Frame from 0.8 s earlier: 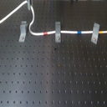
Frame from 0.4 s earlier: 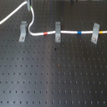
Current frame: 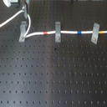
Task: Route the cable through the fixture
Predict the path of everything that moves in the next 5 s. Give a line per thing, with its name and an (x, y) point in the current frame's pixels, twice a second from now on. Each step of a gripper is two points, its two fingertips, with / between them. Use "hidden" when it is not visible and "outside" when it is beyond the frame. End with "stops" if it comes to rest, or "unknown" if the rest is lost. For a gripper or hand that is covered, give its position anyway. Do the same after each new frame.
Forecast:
white cable with colored bands: (45, 33) (45, 33) (45, 33) (45, 33) (45, 33) (45, 33) (45, 33) (45, 32) (45, 31) (46, 31) (46, 32)
robot gripper: (26, 18)/(27, 17) (23, 16)/(24, 15) (21, 14)/(22, 13) (20, 7)/(21, 6) (20, 2)/(21, 1) outside (22, 1)/(23, 0) outside outside outside (14, 9)/(15, 8)

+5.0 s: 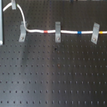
white cable with colored bands: (46, 32) (46, 31) (46, 30) (46, 30) (46, 28) (47, 26) stops
robot gripper: (14, 9)/(15, 8) (14, 6)/(14, 4) outside outside outside (16, 19)/(17, 17) (14, 22)/(15, 20) (13, 24)/(14, 22) (13, 27)/(14, 26) (14, 30)/(15, 28) (17, 31)/(18, 30)

